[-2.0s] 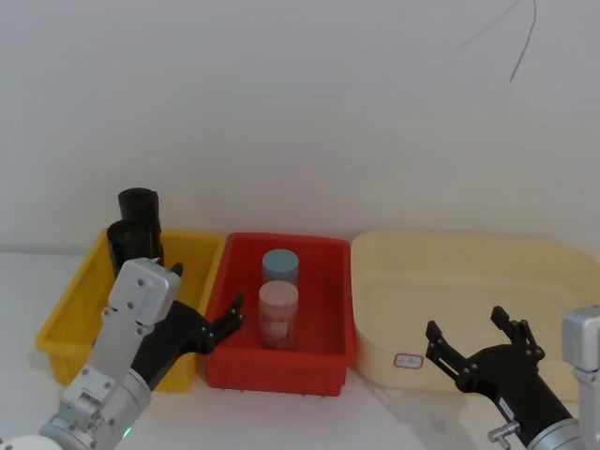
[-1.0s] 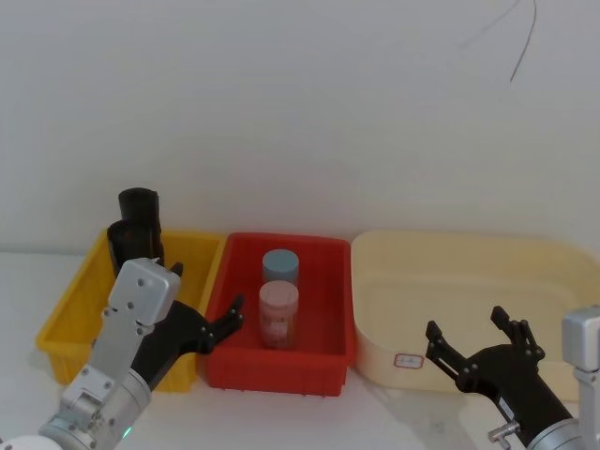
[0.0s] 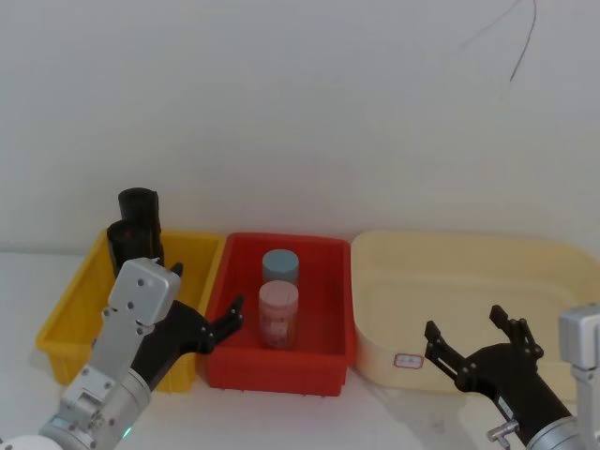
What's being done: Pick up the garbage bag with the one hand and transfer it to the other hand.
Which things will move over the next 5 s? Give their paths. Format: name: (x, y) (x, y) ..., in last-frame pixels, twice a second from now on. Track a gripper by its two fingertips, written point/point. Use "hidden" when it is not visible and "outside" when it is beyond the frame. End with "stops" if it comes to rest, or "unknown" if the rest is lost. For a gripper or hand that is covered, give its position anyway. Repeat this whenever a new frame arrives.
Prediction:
robot's left gripper: (185, 267)/(243, 299) (185, 267)/(243, 299) (185, 267)/(243, 299) (183, 265)/(241, 297) (156, 271)/(220, 298) (129, 285)/(194, 315) (99, 280)/(160, 318) (94, 259)/(153, 298) (73, 260)/(135, 289) (57, 268)/(119, 288) (83, 266)/(140, 287)
robot's right gripper: (429, 325)/(491, 309) (405, 320)/(462, 294) (365, 302)/(412, 268) (336, 294)/(378, 261) (322, 296)/(361, 263) (313, 300)/(350, 267) (306, 304)/(343, 271) (293, 304)/(330, 269) (287, 303)/(323, 268) (280, 305)/(316, 270) (273, 307)/(309, 272)

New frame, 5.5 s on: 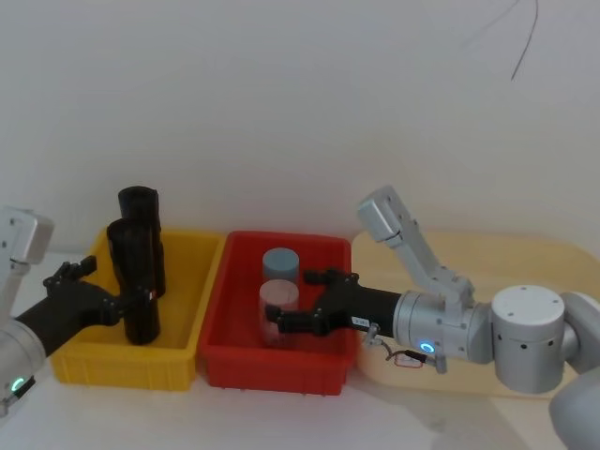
robot's left gripper: (99, 259)/(152, 281) (105, 251)/(158, 272) (108, 243)/(160, 264) (124, 240)/(172, 262) (133, 238)/(179, 261) stops
robot's right gripper: (267, 311)/(302, 275) (261, 311)/(296, 274) (257, 306)/(292, 270) (252, 303)/(286, 268) (250, 304)/(284, 269) (254, 301)/(287, 267) (257, 309)/(289, 275) (254, 316)/(286, 281) (255, 314)/(284, 282) (258, 309)/(279, 287) (258, 309)/(279, 287)

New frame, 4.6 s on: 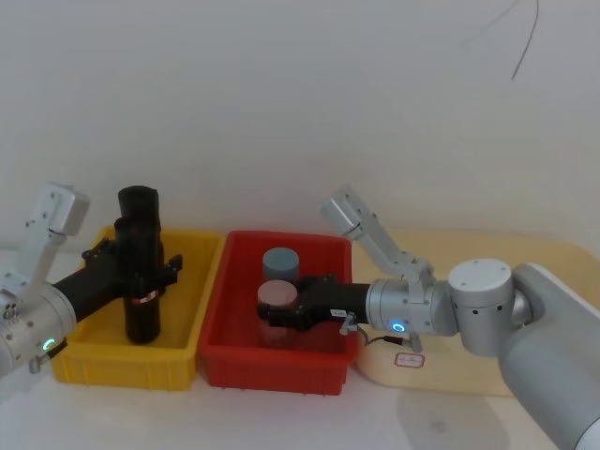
pink-lidded toothpick jar: (277, 314) (277, 314) (277, 314) (281, 300) (292, 263) (339, 212) (390, 218) (435, 228) (435, 262) (431, 279) (431, 279)
robot's left gripper: (135, 238)/(182, 261) (137, 238)/(181, 260) (147, 243)/(171, 255) (148, 244)/(169, 254) (148, 244)/(169, 254) (148, 244)/(169, 254) (148, 244)/(169, 254) (148, 244)/(169, 254) (148, 244)/(169, 254) (148, 244)/(169, 254) (150, 236)/(171, 246)
robot's right gripper: (258, 309)/(279, 287) (258, 309)/(279, 287) (258, 309)/(279, 287) (259, 306)/(280, 283) (277, 255)/(299, 232) (323, 203)/(349, 180) (374, 195)/(403, 174) (418, 222)/(448, 207) (424, 237)/(463, 219) (424, 243)/(469, 224) (425, 244)/(469, 225)

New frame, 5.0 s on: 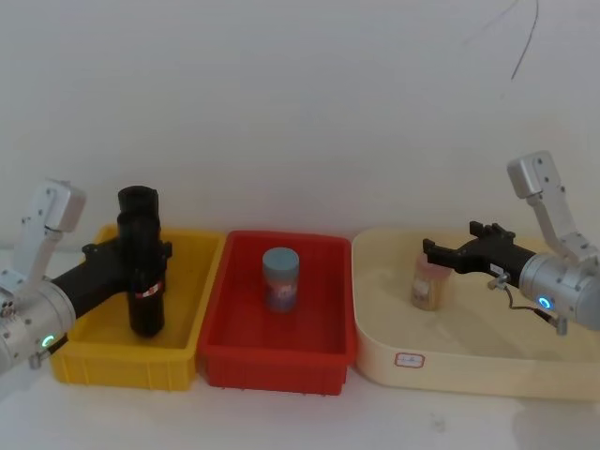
black garbage bag roll: (142, 274) (154, 221) (172, 176) (194, 172) (216, 168) (245, 177) (273, 191) (283, 197) (284, 200) stops
robot's left gripper: (150, 236)/(171, 246) (162, 184)/(183, 197) (184, 136)/(205, 153) (210, 126)/(229, 145) (227, 124)/(245, 142) (258, 140)/(273, 157) (289, 154)/(303, 172) (297, 160)/(310, 178) (300, 162)/(313, 180) stops
robot's right gripper: (425, 244)/(469, 225) (425, 244)/(469, 226) (424, 237)/(468, 218) (410, 224)/(452, 198) (377, 229)/(413, 194) (326, 248)/(354, 203) (294, 260)/(316, 210) (296, 252)/(317, 204) (294, 254)/(315, 207) (288, 254)/(316, 210) (297, 240)/(329, 198)

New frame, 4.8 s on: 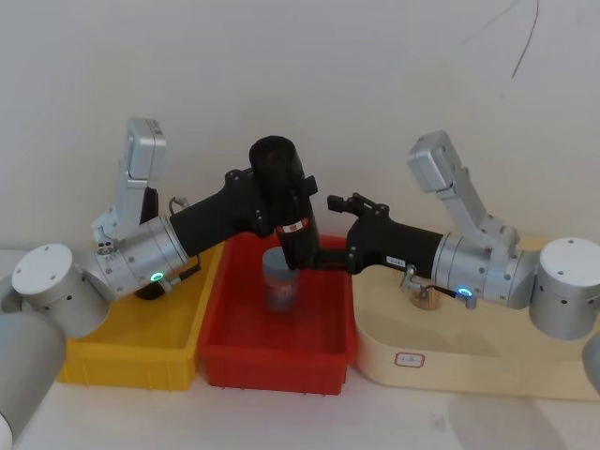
black garbage bag roll: (286, 202) (285, 203) (283, 204) (284, 207) (282, 207) (281, 209) (280, 211) (280, 211) (283, 212) (297, 205) (341, 190)
robot's left gripper: (302, 164)/(315, 182) (301, 165)/(315, 183) (299, 165)/(312, 182) (301, 169)/(314, 186) (299, 168)/(313, 186) (298, 169)/(312, 186) (298, 168)/(312, 186) (298, 168)/(312, 186) (291, 160)/(320, 194) stops
robot's right gripper: (295, 244)/(327, 201) (293, 240)/(325, 197) (281, 246)/(310, 200) (271, 245)/(299, 199) (257, 253)/(283, 207) (256, 248)/(273, 216) (255, 247)/(270, 219) (255, 247)/(269, 220) (254, 247)/(269, 220) (269, 236)/(286, 211) (309, 218)/(329, 198)

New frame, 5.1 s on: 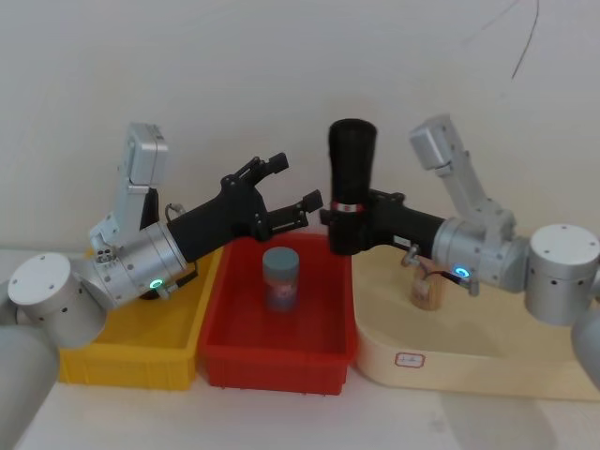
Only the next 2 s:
black garbage bag roll: (351, 187) (432, 181) (505, 188) (502, 260) (502, 275)
robot's right gripper: (323, 213)/(345, 195) (401, 203)/(425, 191) (471, 206)/(498, 197) (487, 211)/(524, 200) (487, 216)/(537, 202)

